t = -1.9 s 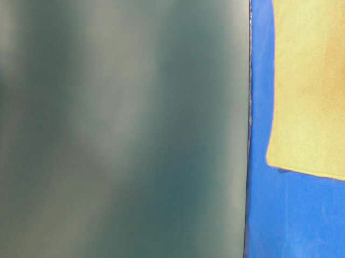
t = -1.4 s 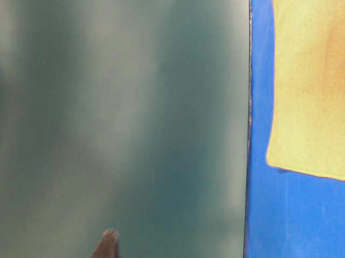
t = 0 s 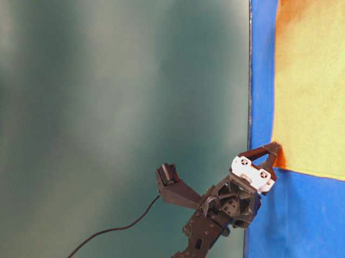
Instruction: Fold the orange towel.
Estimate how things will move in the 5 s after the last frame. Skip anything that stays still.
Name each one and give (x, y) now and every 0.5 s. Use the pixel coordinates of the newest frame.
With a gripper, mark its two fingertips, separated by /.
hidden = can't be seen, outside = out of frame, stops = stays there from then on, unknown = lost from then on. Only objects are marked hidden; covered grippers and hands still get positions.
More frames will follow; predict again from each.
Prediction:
orange towel: (309, 88) (310, 88) (308, 88) (304, 88) (316, 92) (328, 92) stops
left gripper: (275, 142)/(280, 146) (275, 148)/(279, 151) (267, 150)/(270, 153) (253, 150)/(257, 153) (297, 165)/(301, 168) (337, 178)/(338, 182) (344, 179)/(344, 183) (344, 172)/(344, 185) (270, 161)/(295, 163) (290, 149)/(310, 144) (315, 146)/(326, 145)

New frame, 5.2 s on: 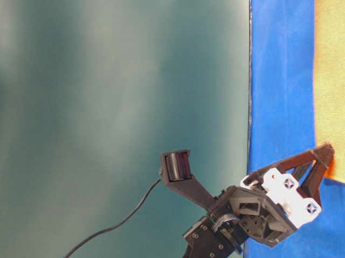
orange towel: (330, 91) (329, 90) (292, 92) (283, 91) (280, 73) (274, 60) (275, 49) (292, 43) (302, 57) (305, 81) (308, 92)
left gripper: (326, 145)/(332, 146) (327, 145)/(331, 148) (247, 147)/(251, 151) (230, 143)/(234, 146) (234, 96)/(239, 100) (234, 37)/(240, 41) (236, 14)/(243, 18) (280, 5)/(286, 8) (323, 40)/(330, 44) (336, 94)/(344, 96) (305, 98)/(330, 92)
right gripper: outside outside outside outside outside (200, 77)/(198, 79) (202, 76)/(200, 78) (216, 73)/(213, 76) (230, 89)/(228, 93) (237, 113)/(234, 116) (237, 103)/(233, 107)

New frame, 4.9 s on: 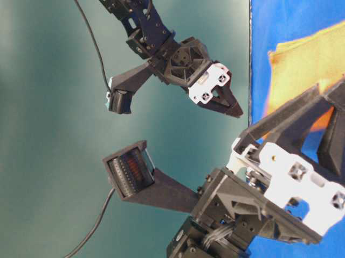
orange towel: (308, 92) (308, 92) (308, 92) (308, 92) (308, 92) (308, 92) (309, 92) (308, 92) (303, 92) (295, 93) (295, 93)
left gripper: (319, 85)/(344, 78) (253, 150)/(270, 148) (186, 216)/(195, 219) (175, 219)/(182, 223) (195, 164)/(201, 167) (248, 133)/(253, 136) (273, 129)/(277, 132) (270, 131)/(273, 134) (258, 133)/(261, 135) (241, 138)/(244, 141) (246, 139)/(251, 141)
right gripper: (243, 113)/(239, 117) (214, 66)/(210, 70) (184, 18)/(180, 23) (184, 8)/(180, 11) (211, 33)/(207, 36) (261, 50)/(259, 55) (283, 58)/(280, 63) (278, 60)/(275, 64) (264, 63)/(261, 66) (244, 67)/(241, 70) (243, 56)/(240, 60)

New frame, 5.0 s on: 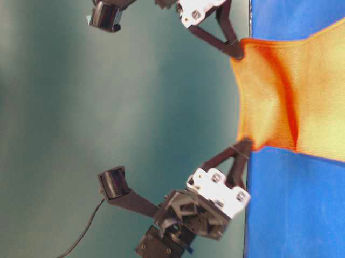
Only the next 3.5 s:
orange towel: (295, 93) (315, 90) (322, 90) stops
left gripper: (246, 139)/(251, 141) (304, 149)/(310, 153) (338, 156)/(339, 161) (336, 165)/(343, 175) (302, 190)/(334, 214) outside outside outside
right gripper: (243, 56)/(240, 60) (292, 35)/(287, 39) (335, 30)/(331, 33) (339, 22)/(324, 28) (306, 2)/(294, 15) outside outside outside

